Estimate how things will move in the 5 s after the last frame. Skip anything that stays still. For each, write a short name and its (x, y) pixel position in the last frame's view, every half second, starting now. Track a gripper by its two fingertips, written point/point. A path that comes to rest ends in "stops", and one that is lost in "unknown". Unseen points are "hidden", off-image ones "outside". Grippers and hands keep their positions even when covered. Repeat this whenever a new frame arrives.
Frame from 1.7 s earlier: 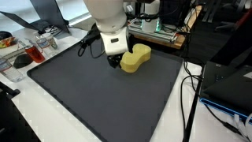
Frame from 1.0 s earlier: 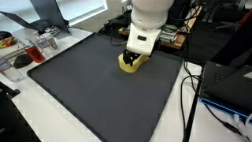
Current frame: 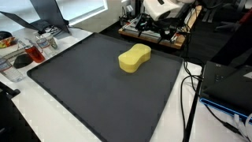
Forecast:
yellow sponge: (135, 58) (135, 58) (135, 58) (135, 58) (135, 58) (135, 58) (135, 58) (134, 58) (130, 54) (118, 39) (106, 22)
gripper: (139, 36)/(156, 42) (140, 29)/(157, 37) (135, 31)/(150, 37) (124, 39)/(137, 41) (125, 45)/(137, 43) (123, 50)/(133, 48) (126, 56)/(135, 54) (130, 60)/(134, 58) (127, 54)/(129, 54) (115, 38)/(117, 38) (104, 20)/(106, 21)

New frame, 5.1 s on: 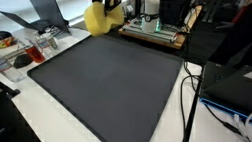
yellow sponge: (103, 18) (92, 6) (84, 1) (85, 26) (94, 72) stops
gripper: (102, 15)/(104, 16) outside/(92, 1) outside outside outside outside/(97, 10) (79, 22)/(97, 35) (85, 44)/(104, 55) (97, 56)/(116, 66) (103, 58)/(122, 67) (106, 52)/(124, 60)

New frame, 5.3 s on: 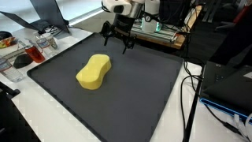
gripper: (106, 45)/(123, 53) (107, 39)/(122, 44) (105, 34)/(119, 36) (98, 26)/(110, 25) (88, 22)/(98, 19) (78, 31)/(88, 28) (72, 41)/(83, 37) (64, 47)/(78, 42) (54, 54)/(71, 48) (55, 69)/(74, 59) (66, 78)/(80, 63)

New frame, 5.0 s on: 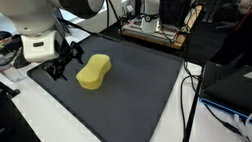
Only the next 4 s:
gripper: (66, 78)/(80, 63) (78, 86)/(90, 69) (91, 81)/(102, 64) (96, 79)/(108, 63) (96, 66)/(110, 51) (92, 55)/(110, 45) (87, 36)/(107, 32) (93, 18)/(111, 17) (100, 7)/(116, 7)

